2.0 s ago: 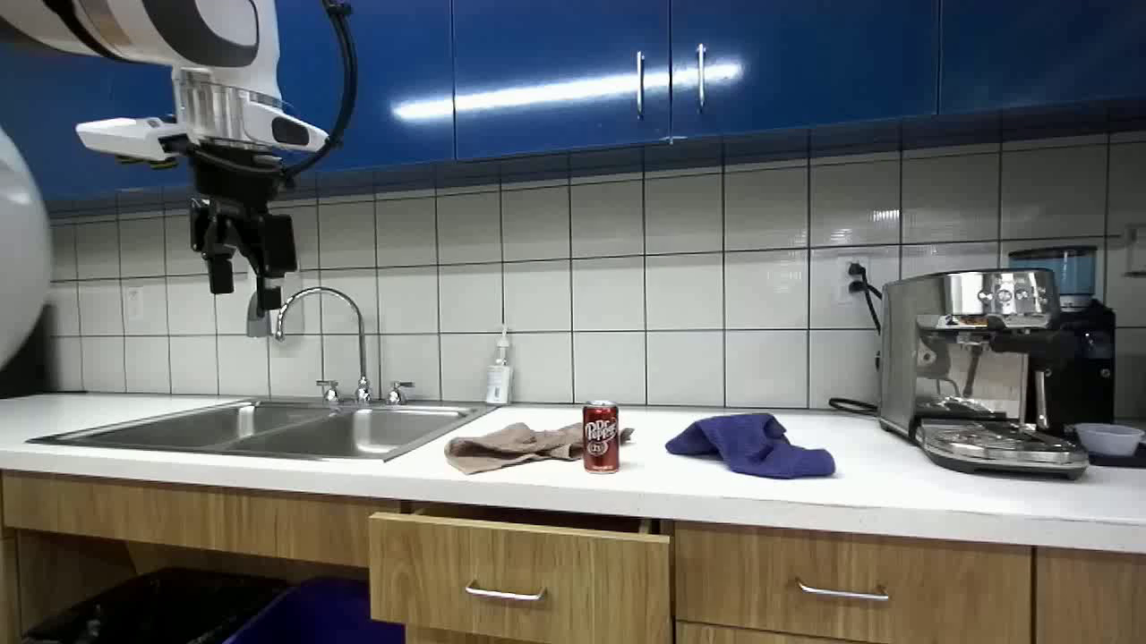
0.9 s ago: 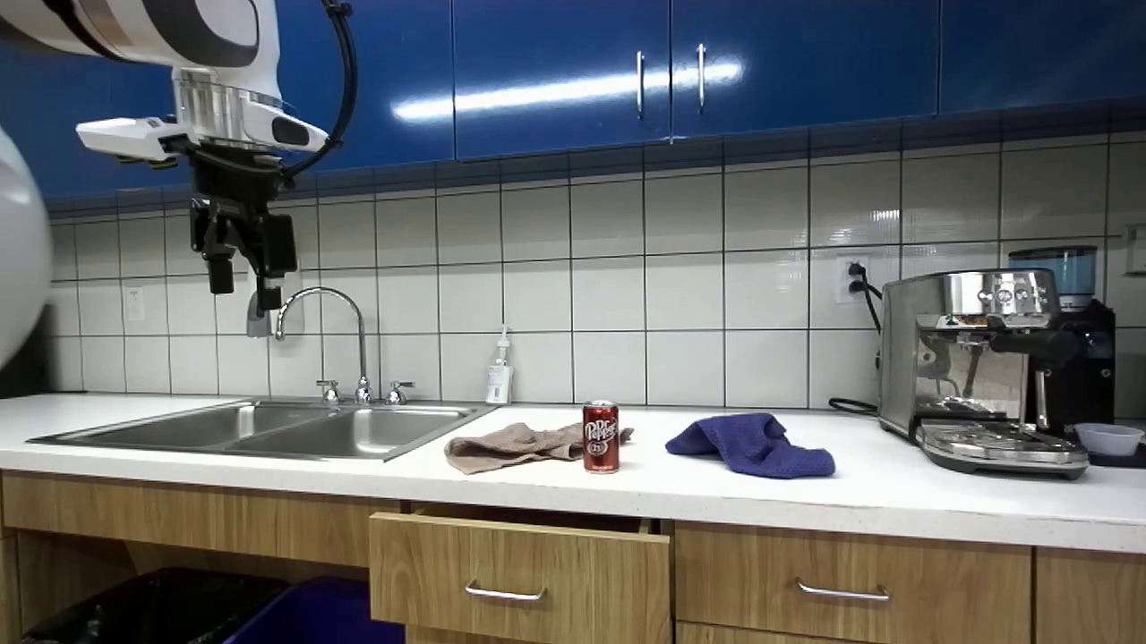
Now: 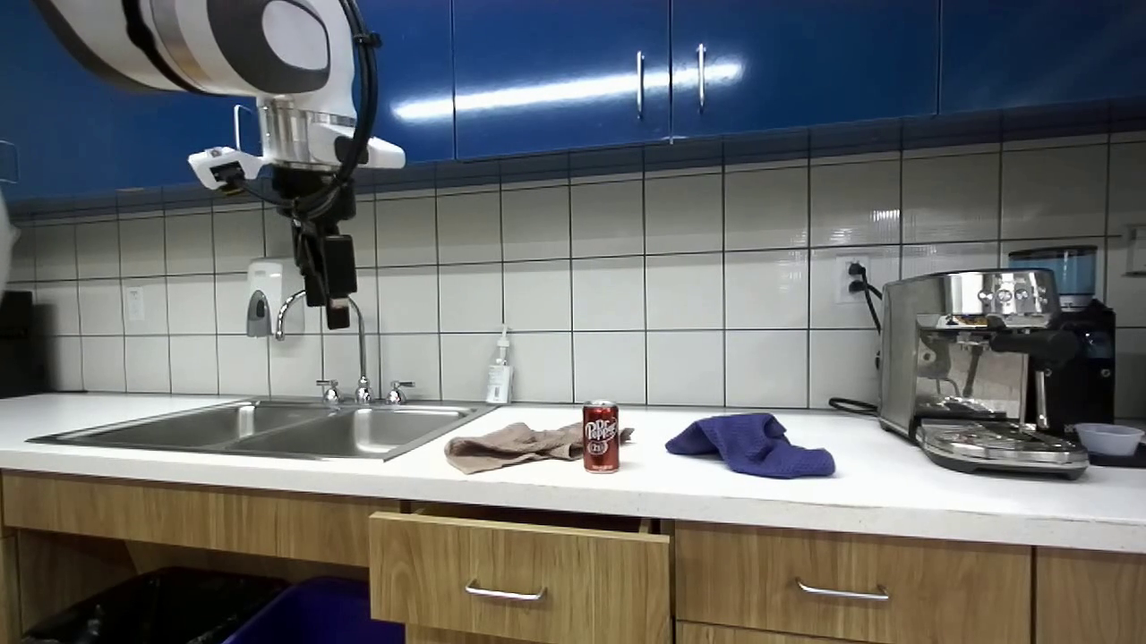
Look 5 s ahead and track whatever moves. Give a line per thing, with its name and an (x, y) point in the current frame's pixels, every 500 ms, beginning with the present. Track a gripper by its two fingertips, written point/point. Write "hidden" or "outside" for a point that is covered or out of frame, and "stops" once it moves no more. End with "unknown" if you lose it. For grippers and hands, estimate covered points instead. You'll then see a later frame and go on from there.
gripper: (342, 326)/(316, 306) (366, 340)/(360, 318) (374, 364)/(380, 342) (401, 396)/(415, 370) (417, 413)/(432, 385) (417, 413)/(432, 384) (432, 426)/(449, 398) (468, 450)/(485, 421) (482, 475)/(498, 447) (489, 498)/(504, 467) (492, 525)/(507, 493)

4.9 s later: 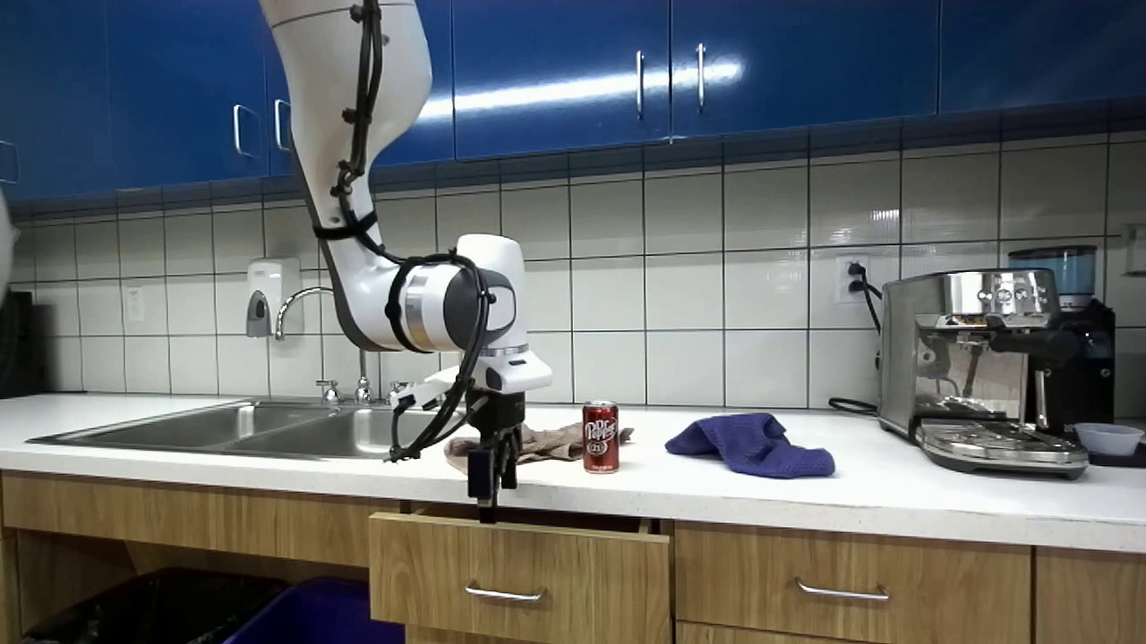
gripper: (492, 522)/(507, 490) (496, 540)/(511, 506) (495, 539)/(510, 504) (484, 548)/(499, 511) (486, 556)/(501, 516) (485, 563)/(500, 522) (494, 564)/(509, 523) (499, 562)/(514, 520) (502, 568)/(516, 525) stops

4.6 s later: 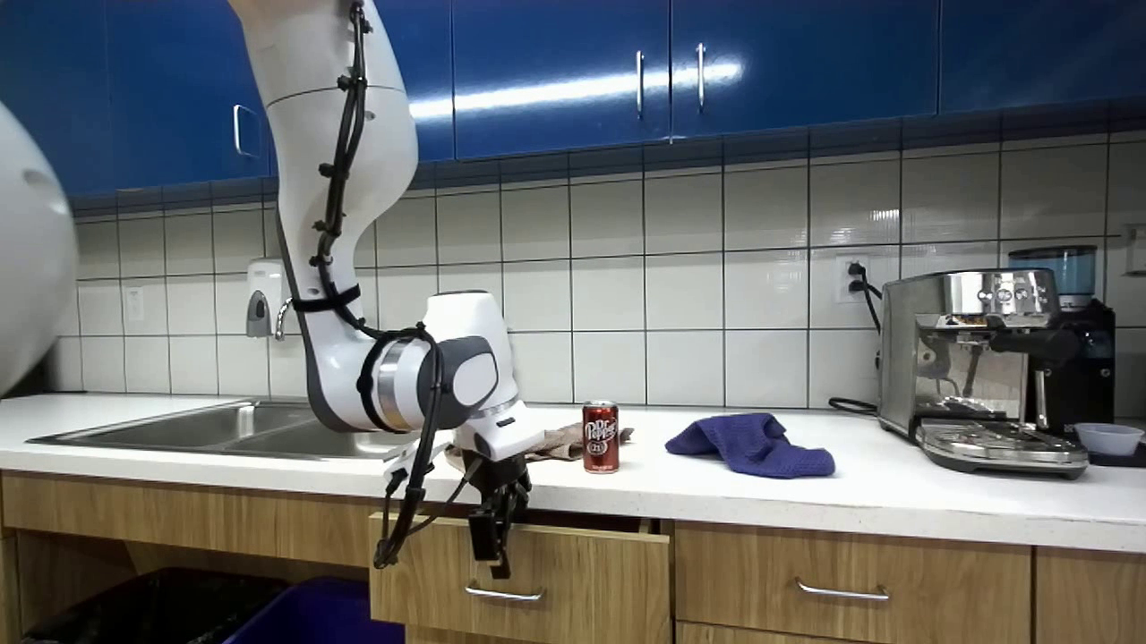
gripper: (504, 575)/(519, 531) (502, 576)/(518, 531) (490, 581)/(507, 536) (483, 586)/(502, 539) (474, 593)/(495, 544) (463, 598)/(487, 548) (460, 600)/(485, 549) (460, 600)/(484, 549) (456, 600)/(483, 549) (442, 599)/(472, 548) (433, 607)/(464, 554)

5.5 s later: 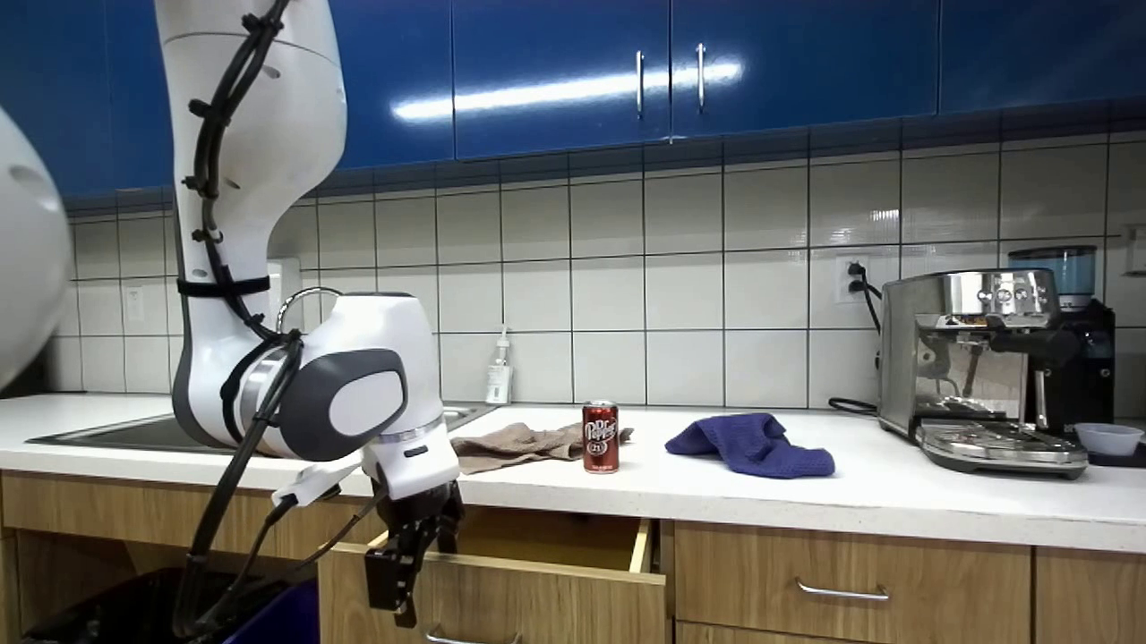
gripper: (410, 622)/(444, 565) (393, 632)/(431, 573) (391, 635)/(430, 574) (392, 634)/(430, 574) (390, 634)/(429, 574) (389, 634)/(428, 574) (416, 628)/(454, 569) (432, 610)/(467, 552) (422, 598)/(448, 543) (421, 587)/(437, 537) (412, 564)/(414, 520)

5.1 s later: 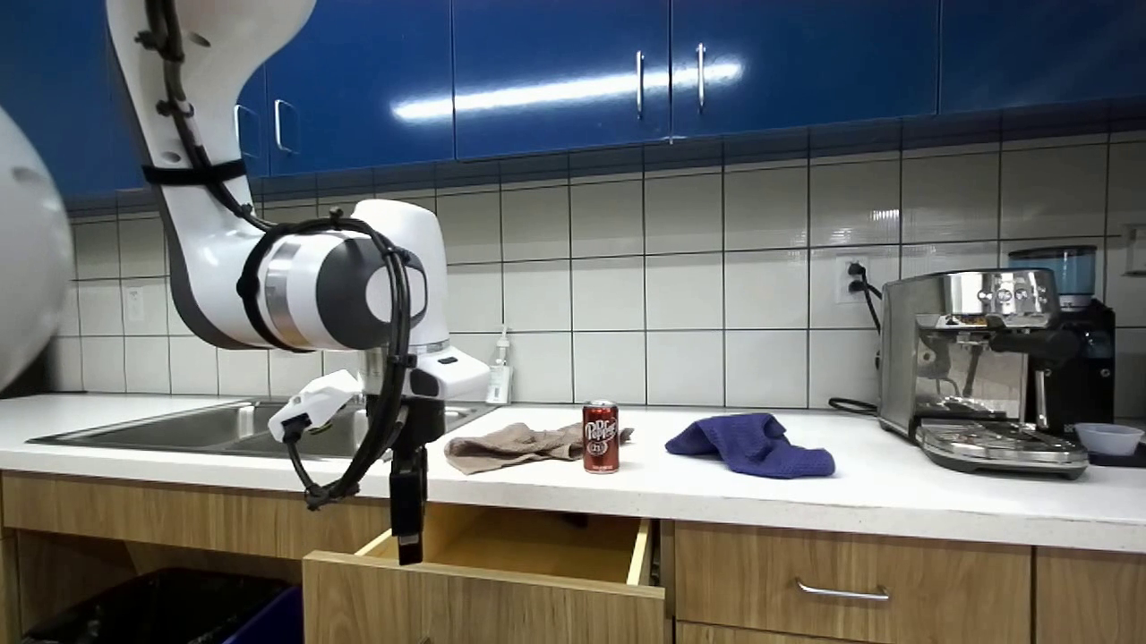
gripper: (414, 559)/(413, 517) (437, 545)/(428, 504) (467, 520)/(451, 482) (472, 511)/(454, 474) (471, 511)/(454, 474) (480, 504)/(461, 468) (522, 458)/(494, 428) (556, 419)/(523, 393) (585, 398)/(548, 376) (619, 395)/(579, 377) (639, 387)/(598, 371)

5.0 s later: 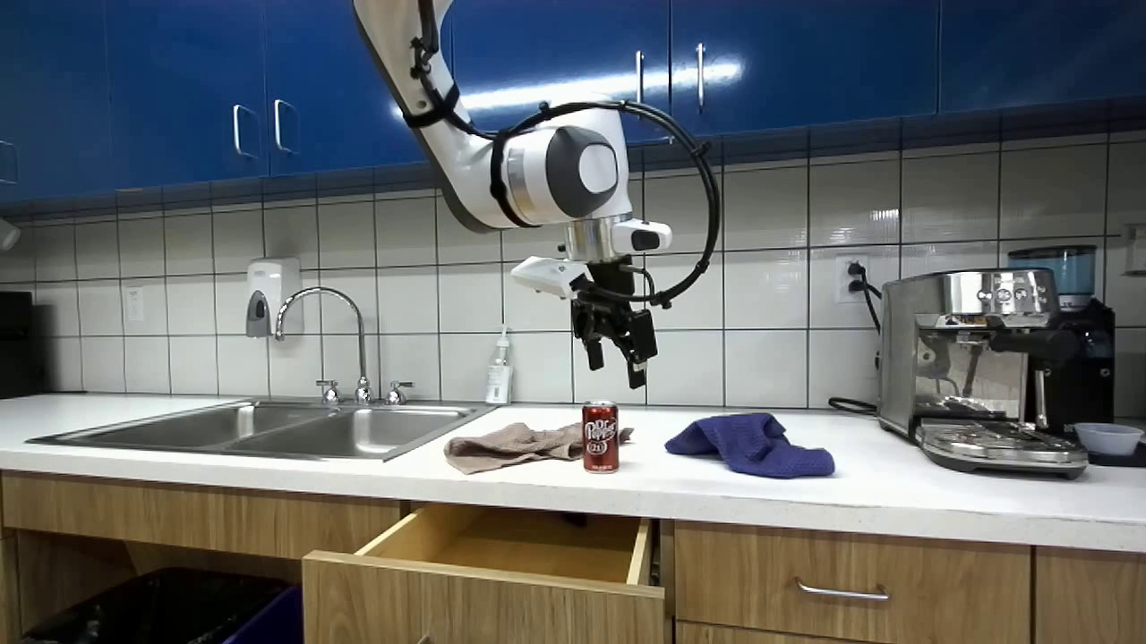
gripper: (639, 387)/(598, 371) (635, 386)/(595, 373) (629, 400)/(591, 388) (629, 414)/(591, 402) (623, 424)/(585, 412) (627, 426)/(589, 415) (627, 430)/(589, 419) (621, 429)/(583, 418) stops

